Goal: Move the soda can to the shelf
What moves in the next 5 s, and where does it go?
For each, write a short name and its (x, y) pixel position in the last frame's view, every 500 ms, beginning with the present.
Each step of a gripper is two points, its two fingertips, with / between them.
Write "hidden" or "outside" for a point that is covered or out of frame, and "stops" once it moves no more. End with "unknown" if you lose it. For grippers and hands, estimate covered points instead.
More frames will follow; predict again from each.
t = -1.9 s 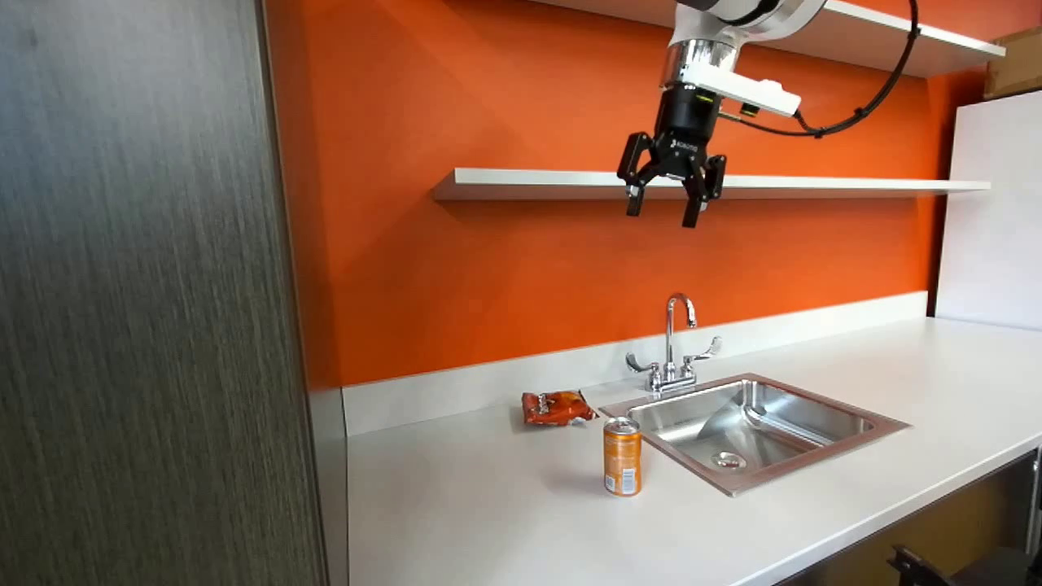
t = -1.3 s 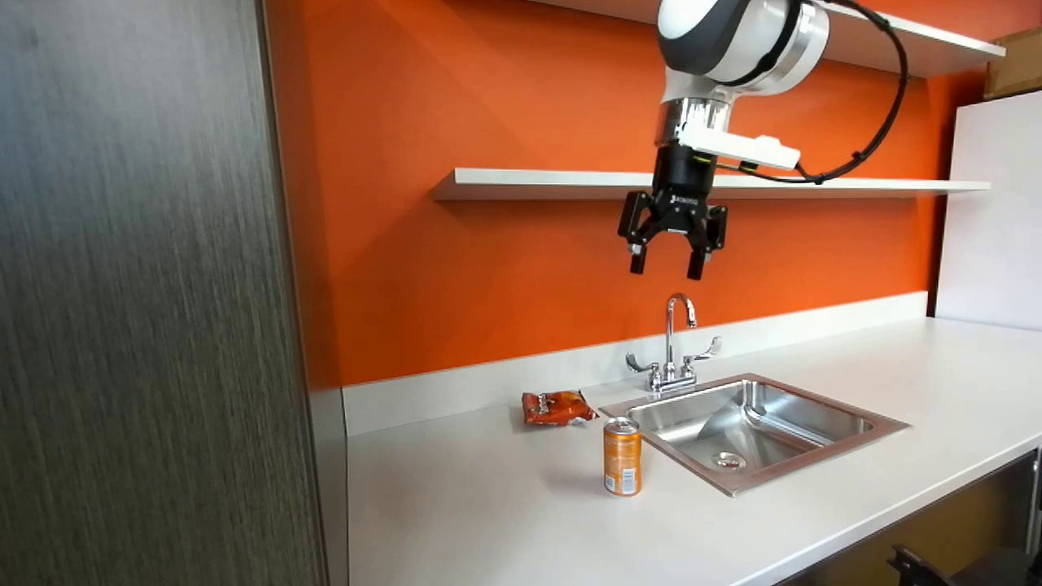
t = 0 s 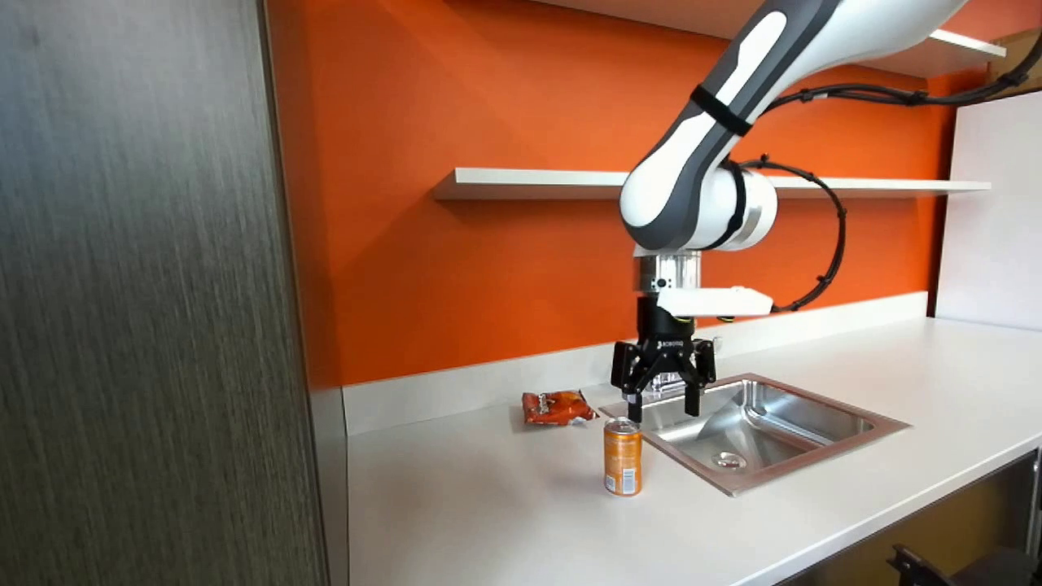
orange soda can: (622, 457) (622, 457) (622, 457) (622, 457) (622, 457) (622, 457) (622, 457) (619, 441) (614, 407) (608, 367) (593, 263)
gripper: (689, 412)/(639, 419) (690, 444)/(641, 454) (684, 455)/(636, 466) (664, 443)/(617, 453) (650, 432)/(604, 440) (643, 432)/(597, 439) (643, 440)/(598, 447) (635, 447)/(604, 452) (633, 438)/(602, 443) (622, 361)/(590, 364) (606, 252)/(574, 251)

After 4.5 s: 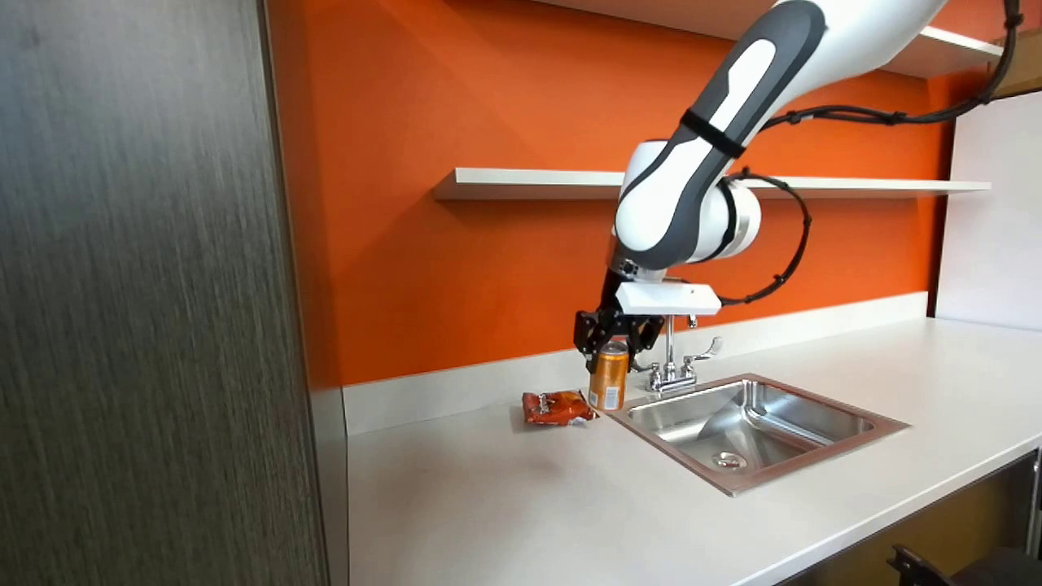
orange soda can: (609, 374) (594, 270) (580, 166) (566, 131) (552, 103) (544, 120) (539, 135) (537, 144) (535, 149) stops
gripper: (622, 368)/(591, 371) (608, 260)/(575, 259) (597, 161)/(563, 156) (587, 108)/(554, 101) (570, 100)/(538, 94) (561, 119)/(531, 115) (554, 133)/(524, 131) (551, 142)/(523, 140) (557, 141)/(520, 139) (560, 132)/(517, 129) (560, 115)/(516, 111)

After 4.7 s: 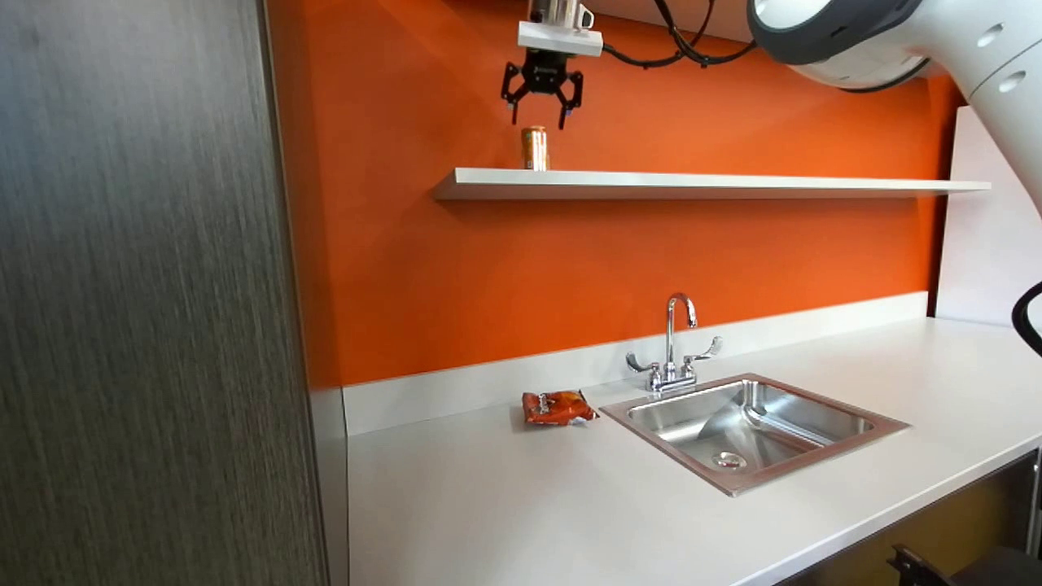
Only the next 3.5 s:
gripper: (559, 128)/(516, 124) (563, 107)/(519, 103) (575, 88)/(528, 81) (590, 87)/(540, 74) (643, 149)/(592, 144) (651, 214)/(606, 213) (656, 254)/(618, 256) (664, 281)/(627, 283)

